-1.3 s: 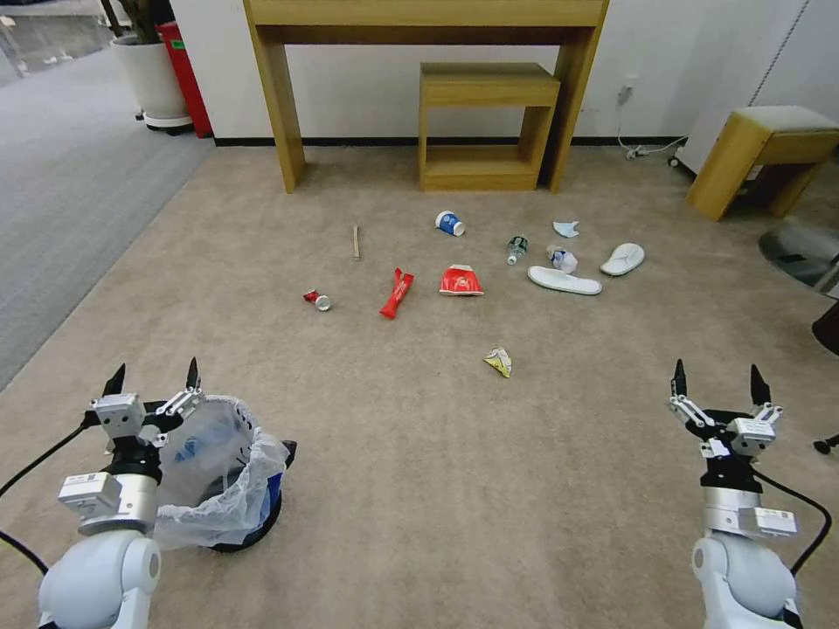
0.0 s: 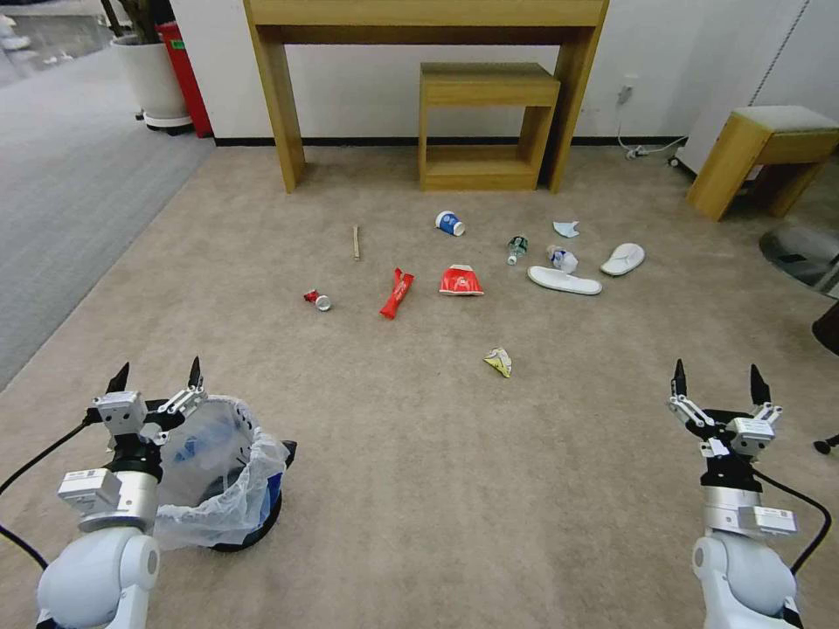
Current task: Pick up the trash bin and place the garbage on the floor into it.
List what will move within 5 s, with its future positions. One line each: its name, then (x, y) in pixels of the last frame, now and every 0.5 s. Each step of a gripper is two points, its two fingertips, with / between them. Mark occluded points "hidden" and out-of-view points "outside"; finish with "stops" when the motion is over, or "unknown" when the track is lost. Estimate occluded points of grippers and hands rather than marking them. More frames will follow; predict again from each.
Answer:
trash bin with white liner: (214, 473) (214, 473) (214, 473) (215, 473) (221, 472) (233, 472) (277, 472) (319, 472) stops
crumpled yellow wrapper: (499, 362) (499, 362) (499, 362) (500, 362) (503, 361) (512, 360) (541, 361) (567, 361) stops
robot's left gripper: (129, 369)/(199, 362) (133, 371)/(203, 364) (135, 372)/(203, 365) (133, 371)/(202, 364) (132, 371)/(201, 364) (133, 372)/(202, 365) (134, 373)/(202, 366) (131, 375)/(200, 368) (143, 376)/(211, 369) (174, 380)/(236, 377) (202, 382)/(261, 384)

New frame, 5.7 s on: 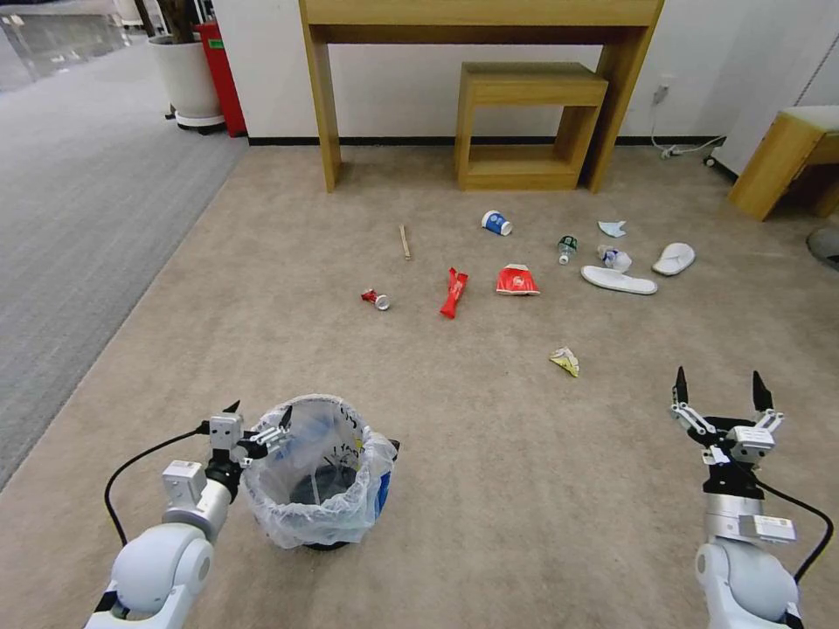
robot's left gripper: (240, 406)/(293, 411) (249, 419)/(300, 423) (250, 436)/(301, 439) (232, 436)/(284, 436) (217, 453)/(271, 453) (220, 462)/(273, 461) (217, 463)/(272, 461) (212, 456)/(266, 453) (214, 459)/(267, 454) (214, 466)/(266, 460) (224, 470)/(256, 467)
robot's right gripper: (756, 375)/(681, 371) (752, 376)/(678, 372) (750, 378)/(676, 373) (744, 379)/(672, 375) stops

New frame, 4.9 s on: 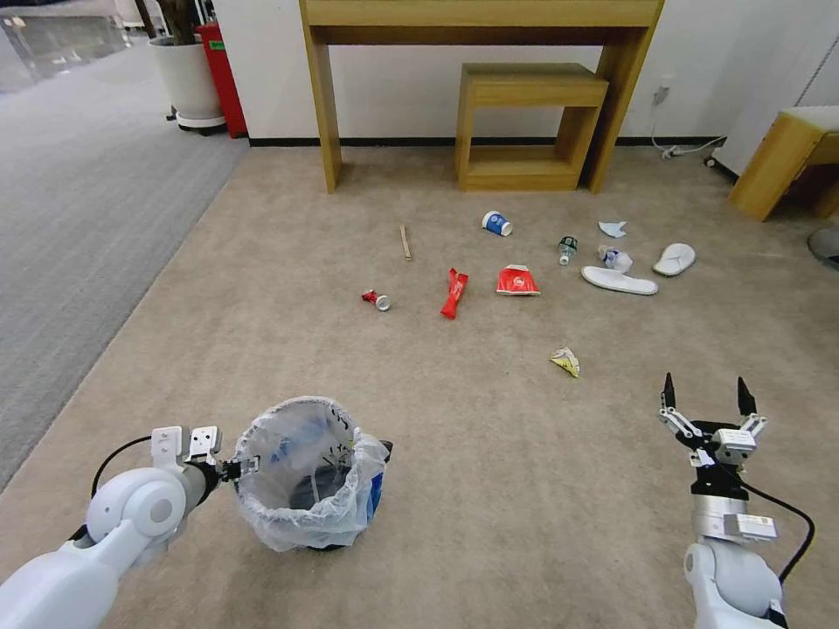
trash bin with white liner: (311, 474) (295, 484) (298, 482) (299, 479) (299, 476) (292, 466) (283, 452) (273, 442) (262, 441) (254, 447) (251, 459)
robot's left gripper: (221, 470)/(258, 466) (236, 475)/(246, 474) (240, 477)/(248, 476) (241, 476)/(249, 475) (244, 468)/(244, 468) (232, 453)/(232, 453) (225, 436)/(225, 436) (215, 426)/(215, 426) (202, 427)/(202, 427) (192, 431)/(192, 431) (190, 444)/(190, 444)

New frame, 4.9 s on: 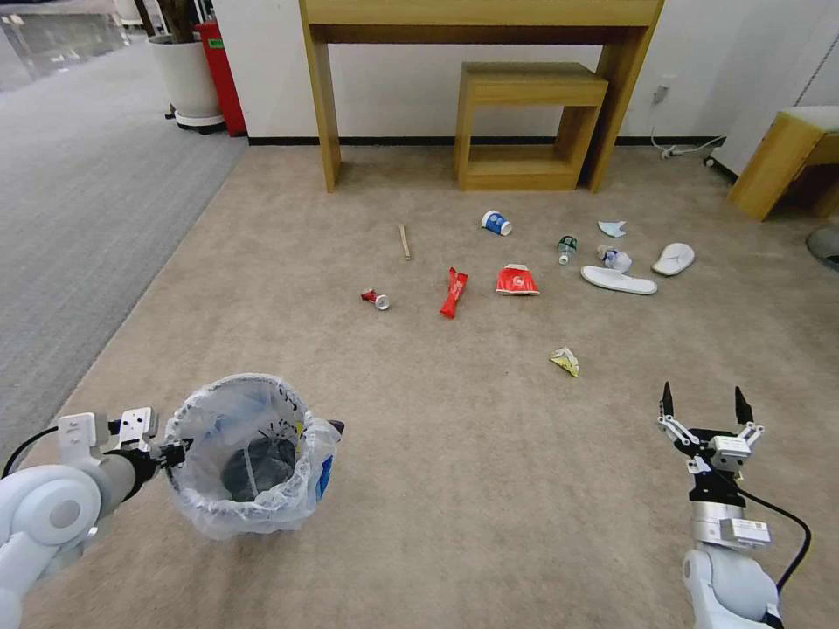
crumpled yellow wrapper: (565, 360) (565, 360) (565, 360) (566, 363) (572, 378) (577, 392) (584, 409) (591, 431) (599, 452) (608, 473) (616, 498)

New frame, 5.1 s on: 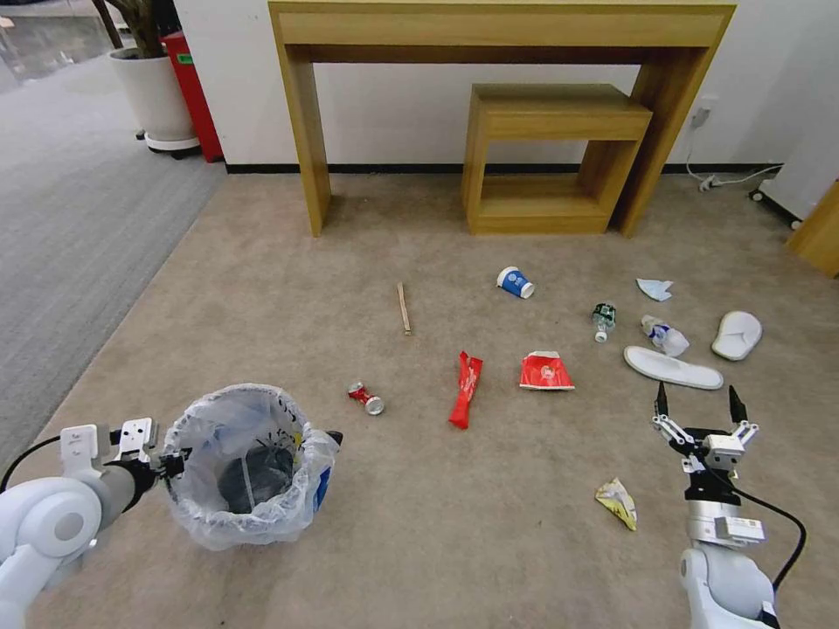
crumpled yellow wrapper: (617, 503) (628, 532) (631, 540) stops
robot's right gripper: (732, 389)/(662, 385) (732, 391)/(662, 387) (735, 391)/(665, 386) (743, 390)/(672, 385) (762, 408)/(689, 405) (741, 422)/(673, 434) (710, 450)/(652, 474) (686, 488)/(641, 523) (688, 513)/(651, 555) (675, 516)/(640, 558) (651, 529)/(619, 570)

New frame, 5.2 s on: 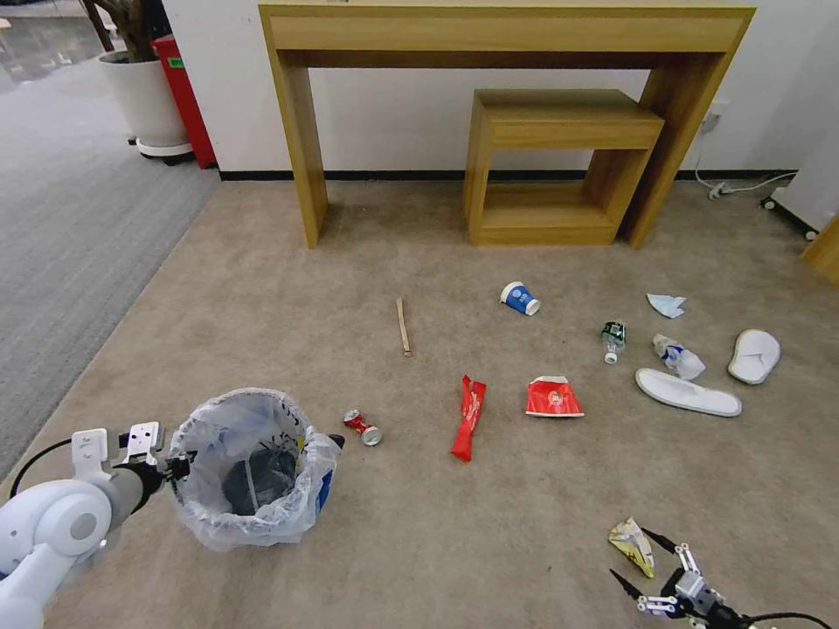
robot's right gripper: (644, 533)/(613, 574) (639, 544)/(608, 582) (659, 549)/(627, 585) (663, 549)/(628, 582) (658, 552)/(622, 582) (659, 550)/(622, 575) (649, 546)/(613, 567) (650, 548)/(616, 566) (654, 548)/(633, 559) (650, 552)/(642, 556) (646, 555)/(646, 555)

